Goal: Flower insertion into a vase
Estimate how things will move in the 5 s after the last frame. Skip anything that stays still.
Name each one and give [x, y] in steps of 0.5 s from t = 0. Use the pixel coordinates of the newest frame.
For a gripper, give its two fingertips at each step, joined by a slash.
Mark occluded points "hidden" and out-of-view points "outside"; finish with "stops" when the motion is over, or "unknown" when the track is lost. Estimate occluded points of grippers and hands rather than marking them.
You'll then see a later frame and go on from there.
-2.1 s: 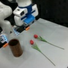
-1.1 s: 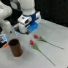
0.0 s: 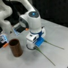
red tulip with green stem: [41, 52] [41, 52] [41, 52] [41, 52] [41, 52] [42, 52] [42, 52] [43, 48] [41, 41] [37, 32] [32, 26]
gripper: [35, 47]/[41, 42] [37, 54]/[43, 48] [39, 54]/[44, 49] [39, 54]/[44, 49] [39, 55]/[44, 49] [40, 53]/[42, 51] [41, 52]/[42, 52] [43, 49]/[43, 49] [42, 43]/[42, 42] [37, 33]/[38, 33] [31, 25]/[32, 25]

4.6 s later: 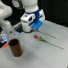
red tulip with green stem: [37, 30] [31, 25] [20, 25] [10, 26] [1, 26] [1, 27] [1, 28] [2, 28] [3, 29] [5, 30] [7, 32]
gripper: [36, 31]/[37, 31] [30, 25]/[31, 25] [20, 25]/[21, 25] [9, 27]/[10, 26] [1, 27]/[2, 27] outside/[0, 27] outside outside outside [1, 26]/[2, 26] [4, 30]/[4, 30]

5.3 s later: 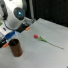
red tulip with green stem: [7, 34] [8, 36] [8, 38] [8, 38] stops
gripper: [5, 33]/[6, 32] [8, 38]/[9, 38] [10, 40]/[12, 38] [11, 45]/[18, 39] [16, 45]/[23, 39] [23, 42]/[31, 35] [31, 37]/[37, 31] [39, 31]/[44, 26] [42, 31]/[47, 26] [44, 33]/[49, 28] [44, 35]/[49, 30]

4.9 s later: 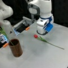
red tulip with green stem: [48, 42] [48, 42] [48, 42] [48, 42] [48, 42] [48, 42] [48, 42] [48, 41] [49, 38] [49, 36] [49, 34]
gripper: [44, 34]/[49, 29] [45, 37]/[49, 32] [45, 41]/[50, 35] [46, 42]/[51, 38] [47, 44]/[51, 39] [47, 45]/[51, 40] [47, 45]/[51, 41] [49, 42]/[50, 42] [49, 42]/[50, 42] [50, 38]/[50, 38] [50, 35]/[50, 34]

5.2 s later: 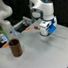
red tulip with green stem: [49, 33] [48, 29] [45, 24] [37, 24] [30, 23] [23, 23] [9, 26] [3, 26] [1, 27] [1, 28] [2, 27]
gripper: [50, 34]/[50, 34] [49, 30]/[49, 30] [45, 25]/[45, 25] [39, 23]/[39, 22] [31, 21]/[32, 21] [23, 23]/[23, 23] [9, 28]/[10, 28] [3, 26]/[3, 26] outside outside [1, 26]/[1, 26]

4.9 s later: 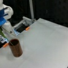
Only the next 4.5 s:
red tulip with green stem: [8, 40] [8, 40] [8, 40] [8, 40] [8, 40] [7, 40] [7, 41] [7, 41] stops
red tulip with green stem: [1, 27] [3, 29] [4, 31] [5, 31] [6, 34] [8, 36] [9, 37] [9, 36] stops
gripper: [0, 26]/[0, 26] [1, 28]/[1, 27] [0, 27]/[1, 27] [2, 27]/[2, 27] [5, 32]/[5, 32] [7, 36]/[8, 36] [9, 40]/[9, 39] [7, 41]/[12, 38] [8, 39]/[16, 35] [16, 39]/[24, 34]

